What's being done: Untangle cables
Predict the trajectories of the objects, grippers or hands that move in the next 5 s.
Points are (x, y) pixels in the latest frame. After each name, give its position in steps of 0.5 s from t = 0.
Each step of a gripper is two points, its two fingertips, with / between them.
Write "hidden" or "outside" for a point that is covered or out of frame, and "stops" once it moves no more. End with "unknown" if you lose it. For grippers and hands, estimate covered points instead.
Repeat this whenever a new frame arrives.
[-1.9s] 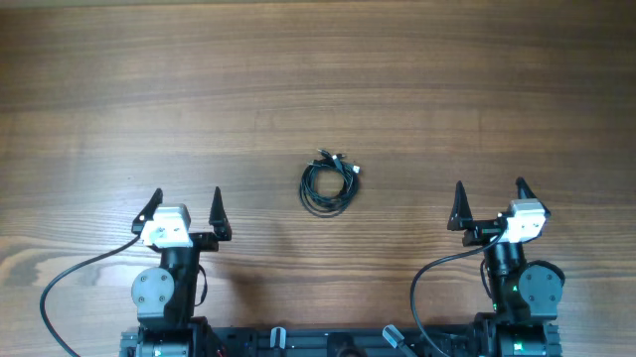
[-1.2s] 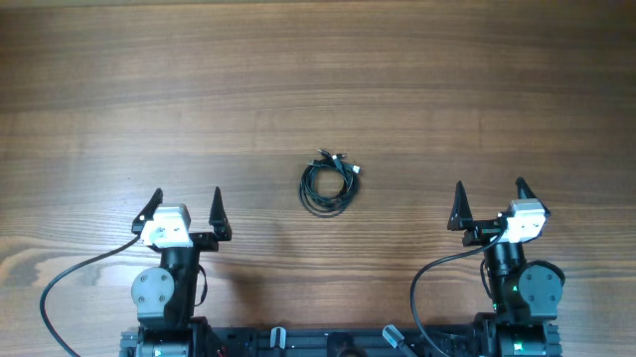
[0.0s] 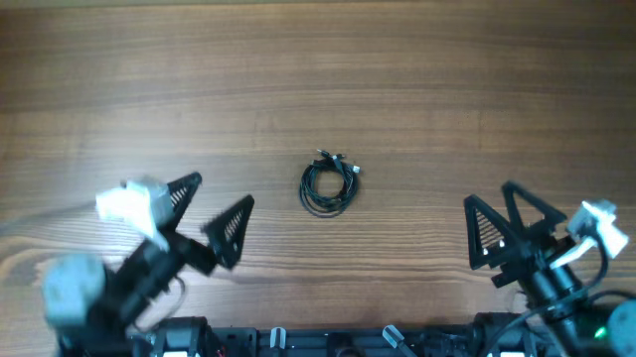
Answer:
thin black cable: (329, 183) (329, 183) (329, 183) (327, 181) (302, 153) (297, 150) (288, 165) (290, 168) (302, 165) (313, 144) (317, 148)
thin black cable with USB-A plug: (331, 181) (331, 181) (331, 181) (329, 180) (301, 155) (294, 154) (286, 166) (289, 169) (301, 165) (311, 144) (315, 150)
thick dark grey cable: (328, 187) (328, 187) (328, 187) (326, 186) (303, 159) (294, 161) (286, 171) (290, 174) (305, 171) (317, 149) (318, 158)
robot's left gripper: (202, 176)/(251, 199) (241, 177)/(277, 154) (216, 172)/(257, 150) (215, 173)/(256, 150) (240, 169)/(281, 149) (262, 163)/(279, 154) (247, 163)/(286, 143) (299, 160)/(317, 159) (323, 131)/(323, 131) (306, 102)/(306, 102) (311, 104)/(311, 104)
robot's right gripper: (470, 195)/(505, 181) (360, 182)/(397, 185) (317, 193)/(348, 201) (341, 190)/(357, 195) (312, 139)/(313, 139) (343, 107)/(343, 107) (375, 83)/(398, 92) (343, 100)/(384, 108) (350, 126)/(397, 135) (324, 132)/(367, 139) (331, 135)/(337, 136)

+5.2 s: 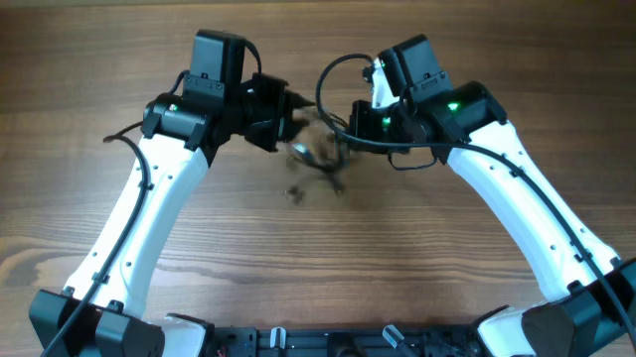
thin black cable: (318, 149) (300, 144) (329, 103) (357, 63) (383, 98) (340, 68) (367, 49) (366, 69) (288, 109) (273, 121) (261, 109)
thin black cable with USB-A plug: (316, 152) (297, 148) (313, 119) (330, 90) (338, 126) (303, 135) (320, 139) stops
thick dark grey cable: (318, 161) (296, 156) (322, 116) (348, 77) (370, 143) (323, 139) (336, 139) stops
robot's left gripper: (310, 118)/(313, 102) (278, 160)/(289, 116) (252, 162)/(264, 124) (213, 177)/(230, 132) (233, 150)/(264, 108) (205, 172)/(235, 128) (230, 163)/(267, 127) (227, 150)/(260, 112) (260, 137)/(253, 78) (257, 116)/(249, 67) (252, 84)/(252, 84)
robot's right gripper: (346, 136)/(347, 136) (308, 125)/(308, 125) (333, 41)/(333, 41) outside (383, 48)/(384, 48) outside outside outside (277, 65)/(277, 65) (250, 98)/(250, 98) (242, 99)/(260, 96)

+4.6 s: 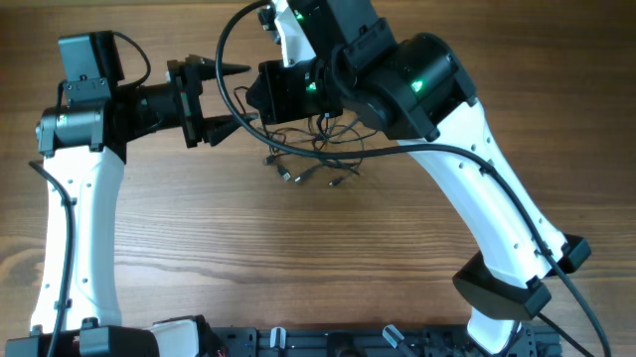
thin black cable: (270, 124) (259, 105) (248, 86) (237, 67) (243, 99) (233, 102) (222, 106) (200, 91) (169, 60) (111, 64) (111, 52)
thin black cable with USB-A plug: (320, 139) (322, 138) (323, 138) (325, 137) (350, 137) (376, 134) (402, 130) (414, 129) stops
thick dark grey cable: (336, 141) (336, 142) (336, 143) (336, 144) (356, 147) (379, 146) (402, 144) (412, 144) stops
robot's left gripper: (256, 113)/(250, 70) (247, 56)/(247, 56) outside outside (193, 30)/(193, 30) outside (199, 8)/(199, 8) outside outside (115, 99)/(149, 69) (161, 99)/(164, 94)
robot's right gripper: (250, 98)/(250, 98) (230, 100)/(274, 93) (258, 107)/(317, 98) (287, 131)/(332, 120) (376, 151)/(376, 151) (462, 121)/(463, 121) (403, 115)/(450, 129) (367, 127)/(414, 135) (359, 141)/(406, 146) (356, 143)/(402, 149) (356, 144)/(402, 151)

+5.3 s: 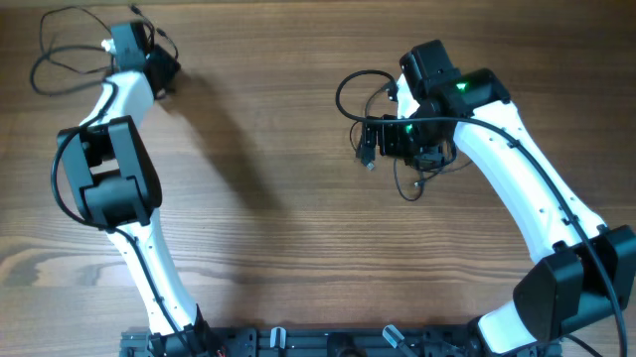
thin black cable with USB-A plug: (414, 129) (414, 129) (414, 129) (414, 129) (462, 8) (417, 35) (442, 50) (471, 67) (513, 94) (506, 91) (449, 105)
thick dark grey cable: (412, 144) (412, 144) (412, 144) (412, 144) (467, 10) (402, 74) (378, 77) (361, 81) (375, 92) (370, 130) (369, 156)
robot's left gripper: (164, 69)/(164, 69) (122, 84)/(155, 52) (248, 110)/(291, 88) (256, 113)/(302, 93) (257, 115)/(301, 91) (257, 117)/(301, 92) (258, 112)/(302, 87) (296, 98)/(335, 80) (314, 104)/(331, 96) (326, 109)/(326, 109) (325, 123)/(369, 107)
robot's right gripper: (359, 154)/(406, 160) (355, 141)/(401, 150) (429, 88)/(476, 104) (422, 110)/(423, 110) outside outside (520, 0)/(521, 1) outside outside outside outside

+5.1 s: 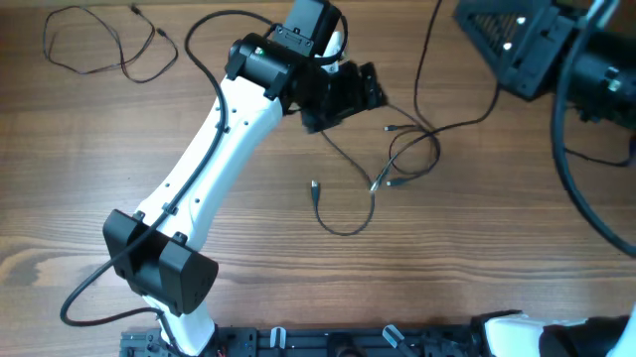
thin black cable with USB-A plug: (435, 109) (429, 103) (411, 104) (387, 112) (310, 92) (237, 69) (196, 69) (194, 88) (203, 91) (142, 120) (106, 123)
robot's left gripper: (345, 118)/(388, 101) (395, 116)/(420, 56) (419, 114)/(431, 87) (371, 68)/(371, 68) outside outside outside outside (161, 13)/(161, 13) (37, 54)/(37, 54) outside/(1, 114)
robot's right gripper: (453, 12)/(454, 12) (428, 1)/(428, 1) outside (472, 11)/(519, 23) (457, 51)/(519, 70) (431, 69)/(487, 85) stops

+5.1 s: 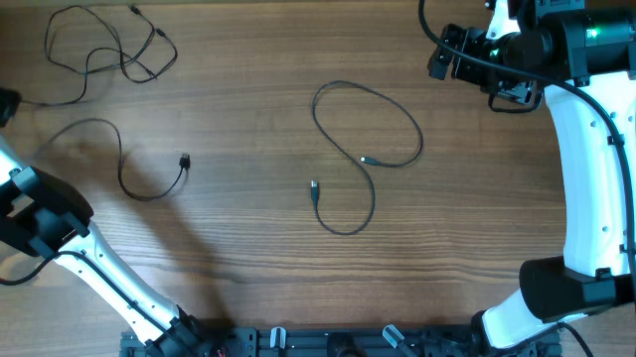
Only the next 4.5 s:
thin black cable with USB-A plug: (99, 124) (89, 134) (87, 139) (99, 143) (118, 156) (126, 167) (129, 167) (121, 158) (114, 153) (112, 157)
robot's left gripper: outside/(9, 115) (59, 90)/(88, 55) (81, 76)/(100, 65) (95, 48)/(95, 48) (115, 135)/(115, 135) (110, 166)/(146, 138) (76, 168)/(102, 123) (82, 168)/(82, 168) (21, 107)/(22, 107) (69, 140)/(89, 95)
robot's right gripper: (431, 64)/(487, 82) (431, 64)/(487, 81) (431, 62)/(487, 80) (431, 64)/(487, 81) (429, 66)/(485, 83) (426, 65)/(481, 82) (426, 65)/(481, 82) (425, 68)/(480, 85) (426, 78)/(481, 95) (425, 73)/(480, 90)

